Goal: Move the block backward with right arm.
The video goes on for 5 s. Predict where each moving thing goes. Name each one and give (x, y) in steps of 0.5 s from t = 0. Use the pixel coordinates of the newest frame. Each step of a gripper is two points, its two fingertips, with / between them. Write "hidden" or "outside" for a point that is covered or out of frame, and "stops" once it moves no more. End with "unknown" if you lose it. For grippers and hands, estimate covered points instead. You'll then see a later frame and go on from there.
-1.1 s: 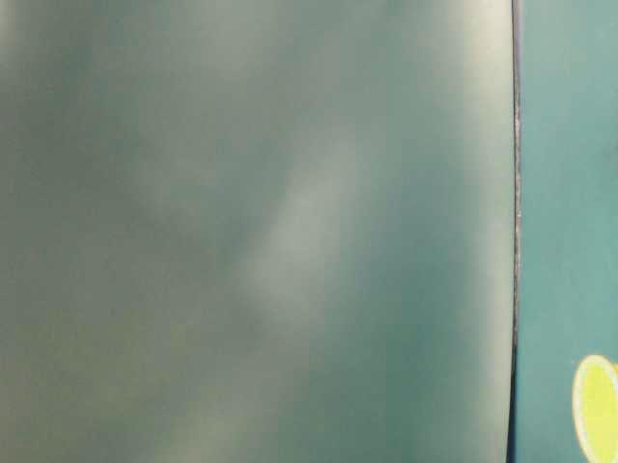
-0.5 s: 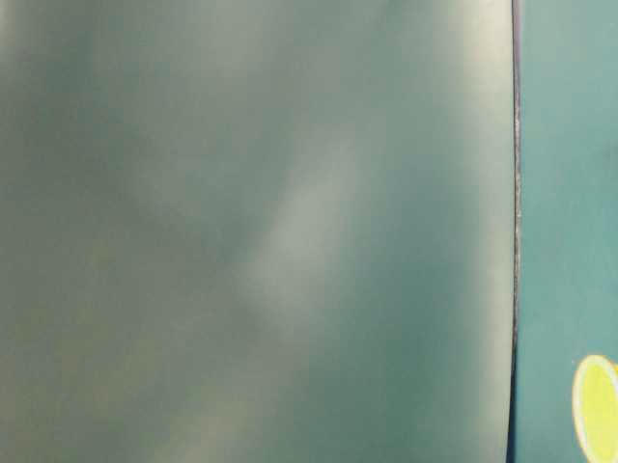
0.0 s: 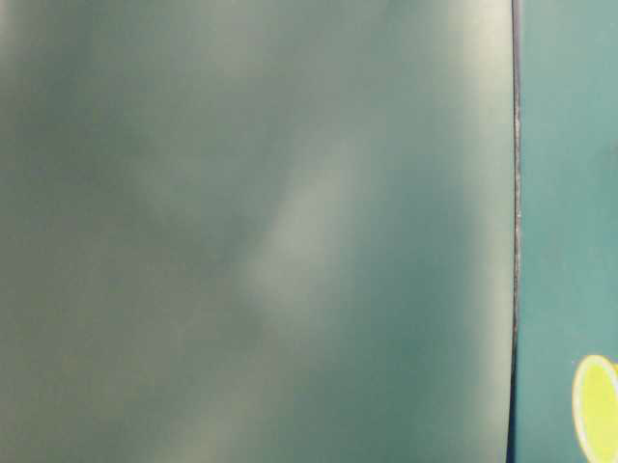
orange block: hidden hidden hidden hidden hidden hidden hidden (528, 63) (434, 102) (408, 125) (399, 127)
robot's right gripper: outside/(246, 2) (369, 51)/(360, 76) (534, 110)/(493, 126) outside/(576, 130) outside outside outside (555, 96)/(534, 94) (448, 138)/(444, 120) (416, 164)/(413, 135) (404, 161)/(399, 131)

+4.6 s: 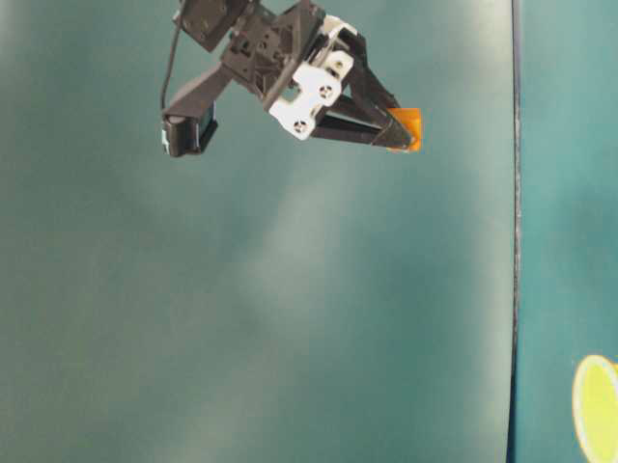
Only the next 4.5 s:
robot's right gripper: (414, 164)/(410, 135) (406, 158)/(400, 127) (401, 157)/(397, 125) stops

